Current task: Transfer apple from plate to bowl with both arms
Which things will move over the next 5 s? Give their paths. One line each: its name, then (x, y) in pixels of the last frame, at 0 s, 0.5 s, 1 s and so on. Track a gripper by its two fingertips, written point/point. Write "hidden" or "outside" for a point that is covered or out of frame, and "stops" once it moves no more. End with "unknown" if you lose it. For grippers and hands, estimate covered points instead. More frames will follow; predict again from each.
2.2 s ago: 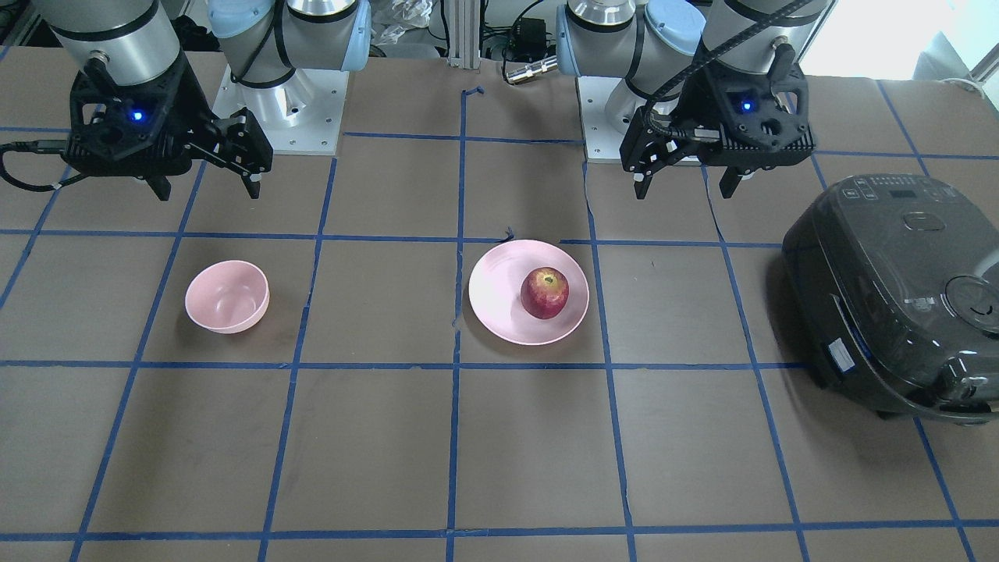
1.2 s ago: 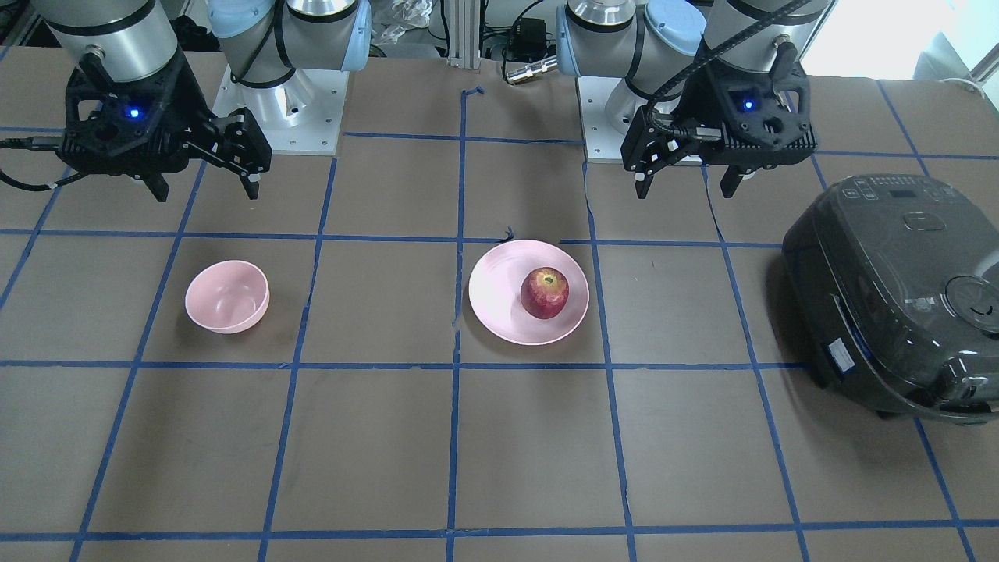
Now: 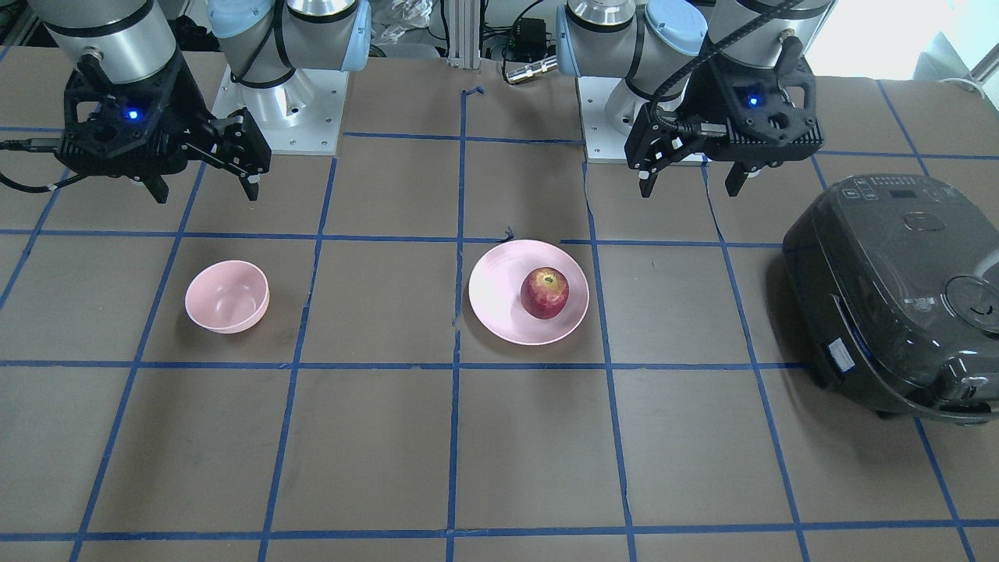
red apple: (545, 292) (545, 292) (545, 292) (545, 292) (545, 292) (545, 292) (545, 292) (543, 295) (539, 299) (536, 304) (513, 308)
small pink bowl: (226, 297) (226, 297) (226, 297) (226, 297) (226, 297) (226, 297) (226, 297) (227, 299) (228, 302) (229, 306) (287, 301)
robot's left gripper: (728, 191)/(650, 193) (725, 202)/(647, 204) (653, 247)/(582, 250) (587, 278)/(526, 280) (575, 284)/(519, 284) (567, 291)/(514, 288) (568, 293)/(515, 291) (564, 292)/(517, 292) (561, 294)/(518, 294) (560, 299)/(514, 302) (551, 301)/(503, 309)
robot's right gripper: (252, 195)/(169, 197) (251, 196)/(168, 198) (249, 198)/(165, 200) (219, 206)/(135, 208) (133, 252)/(57, 253) (158, 302)/(94, 303) (205, 317)/(149, 319) (225, 311)/(177, 313) (220, 308)/(194, 309) (204, 308)/(201, 308) (260, 300)/(258, 300)

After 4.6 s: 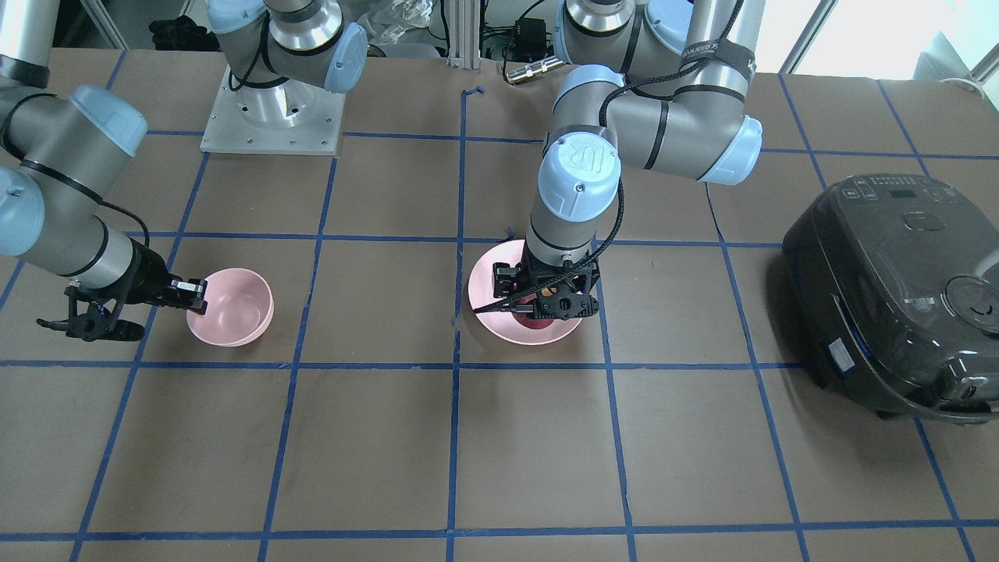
red apple: (535, 304) (511, 308) (486, 312) (454, 307) (420, 300) (386, 294) (368, 302) stops
small pink bowl: (229, 306) (293, 300) (357, 295) (370, 296) stops
robot's left gripper: (560, 299)/(514, 302) (549, 301)/(501, 309) (516, 300)/(466, 310) (496, 299)/(447, 311) (449, 281)/(402, 295) (396, 282)/(352, 298) (390, 287)/(347, 303) (395, 283)/(341, 301) (426, 249)/(364, 261) (467, 171)/(401, 174) (586, 165)/(515, 161)
robot's right gripper: (204, 308)/(202, 308) (270, 299)/(268, 298) (337, 289)/(335, 289) (339, 304)/(320, 301) (299, 310)/(242, 299) (198, 296)/(133, 279) (175, 277)/(107, 259) (168, 273)/(99, 254) (198, 247)/(122, 232) (248, 213)/(167, 204) (261, 184)/(177, 177)

